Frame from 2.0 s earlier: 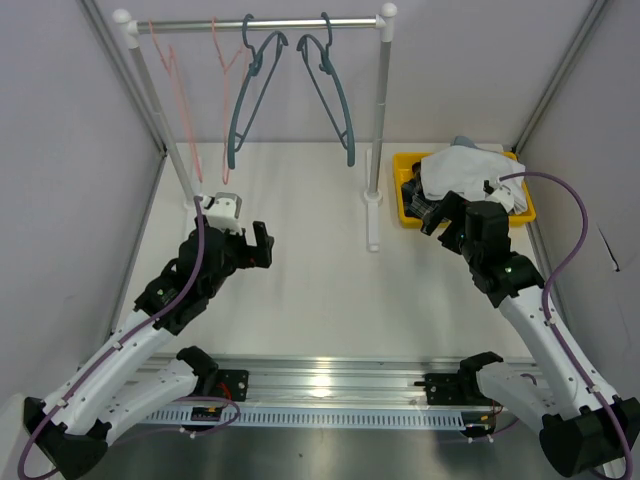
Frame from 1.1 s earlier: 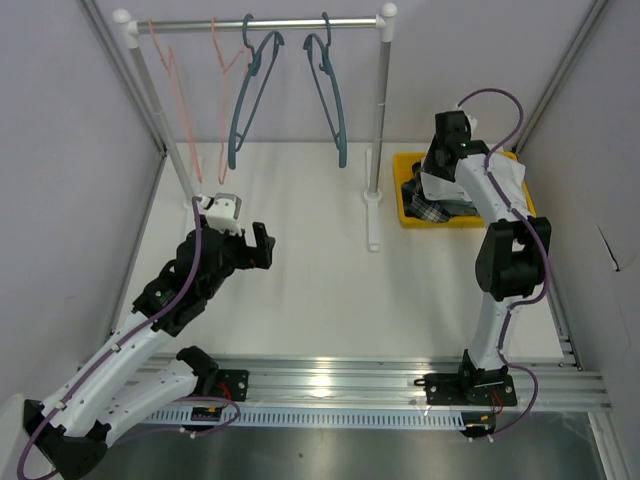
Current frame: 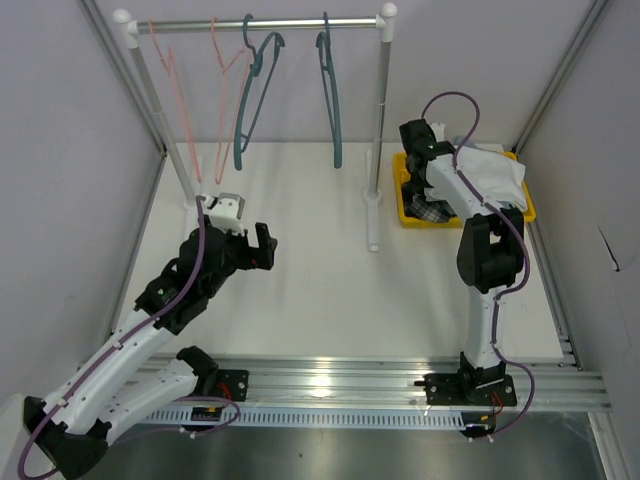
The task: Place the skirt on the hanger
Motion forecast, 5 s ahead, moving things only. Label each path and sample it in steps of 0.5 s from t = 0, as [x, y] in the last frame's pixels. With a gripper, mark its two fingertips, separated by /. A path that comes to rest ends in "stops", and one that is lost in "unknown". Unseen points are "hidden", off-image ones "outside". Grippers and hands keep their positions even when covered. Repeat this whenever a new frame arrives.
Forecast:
white skirt: [474, 177] [470, 177] [470, 174] [441, 201] [413, 229] [411, 221] [401, 225] [381, 244] [336, 272] stops
robot's left gripper: [238, 235]/[274, 240] [240, 235]/[276, 241] [256, 228]/[290, 234] [302, 229]/[332, 238] [330, 237]/[358, 255] [353, 236]/[376, 255] [370, 255]/[370, 256] [343, 280]/[344, 280] [288, 298]/[289, 298] [291, 303]/[292, 303] [294, 306]/[295, 306]
robot's right gripper: [433, 185]/[433, 185] [447, 146]/[447, 146] [466, 114]/[466, 114] [471, 139]/[471, 139] [441, 159]/[441, 159] [429, 160]/[429, 160] [435, 160]/[435, 160] [383, 157]/[383, 157] [348, 206]/[376, 206] [366, 308]/[385, 309] [357, 323]/[361, 323]

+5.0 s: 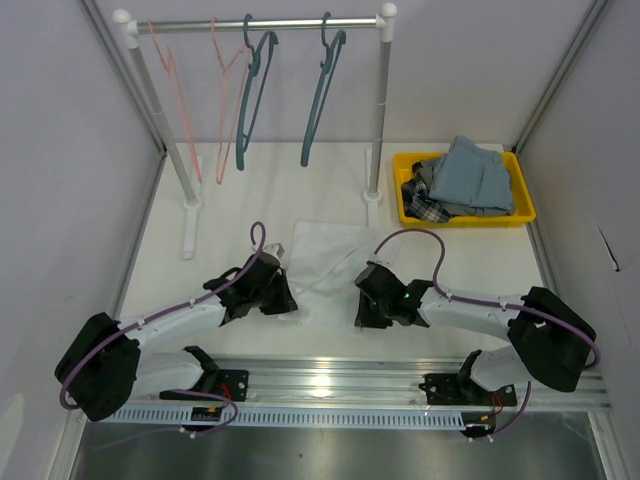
white skirt: [334, 272] [328, 270] [332, 211] [322, 230] [319, 289] [328, 281] [331, 288] stops
robot's left gripper: [294, 306]/[295, 306] [296, 296]/[296, 296] [299, 218]/[299, 217] [282, 250]/[283, 250] [283, 260]/[283, 260] [301, 258]/[302, 257] [291, 294]/[294, 291] [276, 301]/[290, 290] [247, 260]/[266, 256] [196, 166]/[221, 168] [170, 95]/[200, 88]
robot's right gripper: [356, 323]/[361, 323] [381, 253]/[381, 253] [390, 177]/[390, 177] [389, 217]/[389, 217] [384, 225]/[384, 225] [375, 235]/[375, 235] [391, 290]/[391, 290] [387, 290]/[401, 293] [387, 263]/[406, 267] [384, 250]/[402, 254] [382, 249]/[398, 252]

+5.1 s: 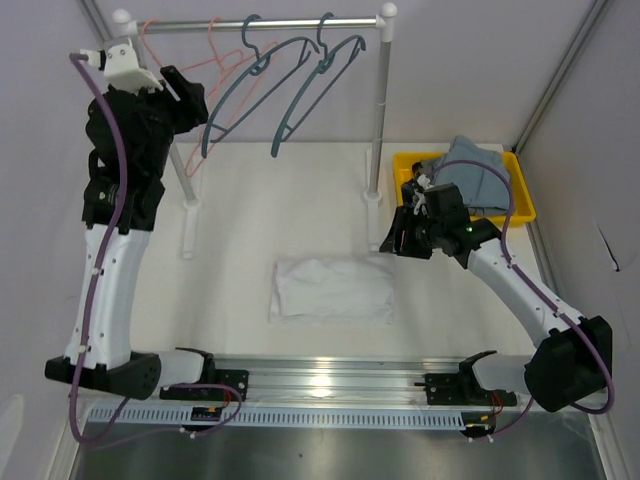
pink wire hanger: [230, 98] [231, 98] [230, 97] [229, 97] [228, 96] [227, 96] [220, 84] [221, 102] [216, 122] [211, 100] [212, 98]
pink wire hanger: [176, 96] [176, 96] [175, 97] [174, 97] [173, 98] [173, 99] [176, 102] [176, 106] [164, 124] [165, 118] [164, 118]
teal plastic hanger: [256, 86] [255, 88] [254, 89] [254, 90] [255, 91] [257, 91] [253, 88] [258, 87] [250, 103] [248, 95] [246, 100]
metal clothes rack: [267, 118] [267, 118] [267, 118] [267, 118] [267, 118] [267, 118] [267, 118] [267, 120] [259, 131] stops
robot's left gripper: [170, 92]/[199, 85] [188, 75]/[211, 72] [212, 80]/[232, 80] [215, 69]/[236, 70] [221, 68]/[235, 69] [228, 66]/[229, 66] [221, 46]/[221, 46] [223, 74]/[224, 74] [214, 90]/[214, 90] [213, 66]/[213, 66] [215, 63]/[215, 63]

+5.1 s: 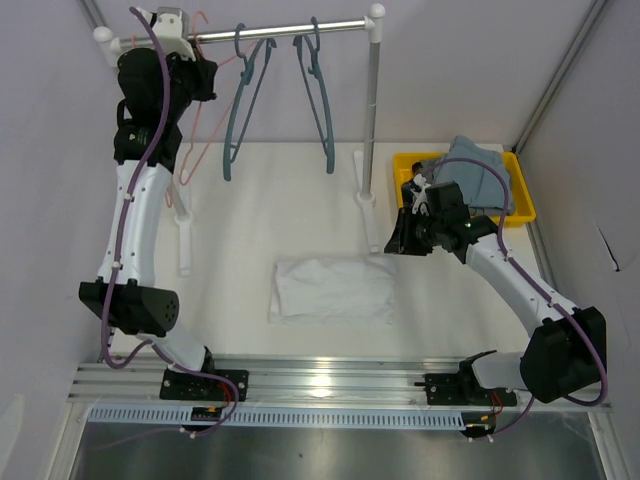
pink wire hanger: [212, 98] [207, 100] [211, 134] [216, 168] [226, 203] [245, 242] [278, 278] [318, 295] [335, 301] [342, 303] [343, 304]
robot's left gripper: [215, 64]/[215, 64] [209, 59]/[209, 59] [212, 98]/[212, 98] [216, 136]/[216, 136] [225, 163]/[225, 163] [239, 210]/[239, 210] [278, 244]/[278, 244] [328, 272]/[328, 272] [347, 277]/[348, 277] [354, 282]/[354, 282] [353, 284]/[353, 284]
robot's right gripper: [386, 250]/[394, 250] [386, 250]/[394, 251] [386, 250]/[394, 250] [386, 250]/[394, 251] [386, 253]/[394, 254] [384, 254]/[392, 255] [384, 255]/[392, 255] [382, 262]/[390, 262] [391, 293]/[399, 293] [392, 302]/[399, 303] [389, 302]/[398, 303]

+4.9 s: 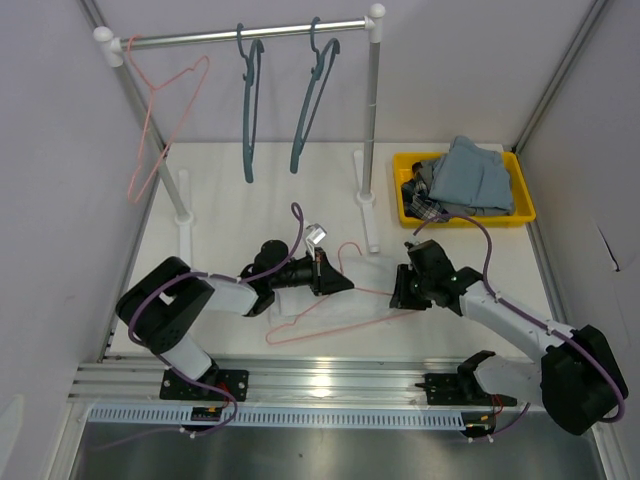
pink wire hanger: [343, 304] [342, 304] [342, 301] [341, 295] [341, 289] [339, 286] [337, 281] stops
robot's left gripper: [354, 284]/[354, 284] [353, 284]/[353, 284] [354, 281]/[354, 281] [352, 273]/[352, 273] [348, 269]/[348, 269] [346, 268]/[346, 268] [343, 263]/[343, 263] stops
robot's right gripper: [391, 304]/[398, 305] [387, 303]/[398, 304] [393, 301]/[395, 301] [389, 284]/[390, 284] [387, 280]/[388, 280] [390, 278]/[390, 278] [392, 274]/[393, 274] [395, 278]/[395, 278] [380, 288]/[400, 293] [346, 300]/[366, 302] [324, 295]/[344, 302]

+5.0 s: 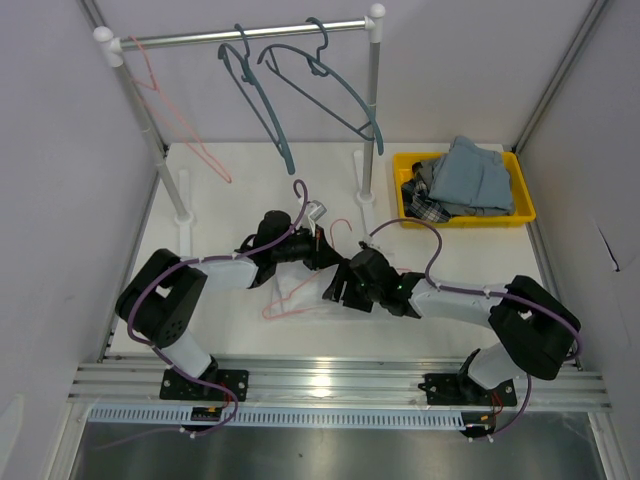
pink wire hanger: [336, 278] [336, 278] [336, 278] [336, 278] [336, 278] [335, 277] [335, 275] [335, 266] [333, 257] [333, 255] [331, 260]
robot's left gripper: [342, 258]/[342, 258] [342, 258]/[342, 258] [342, 258]/[342, 258] [342, 258]/[342, 258] [342, 258]/[342, 258] [341, 258]/[341, 258] [341, 256]/[341, 256] [341, 247]/[341, 247] [340, 238]/[340, 238] stops
robot's right gripper: [324, 295]/[344, 302] [328, 302]/[342, 309] [329, 297]/[341, 303] [333, 296]/[334, 297] [335, 289]/[335, 289] [337, 285]/[337, 285] [339, 284]/[339, 284] [345, 285]/[345, 285] [353, 307]/[353, 307] [364, 319]/[364, 319] [361, 323]/[361, 323]

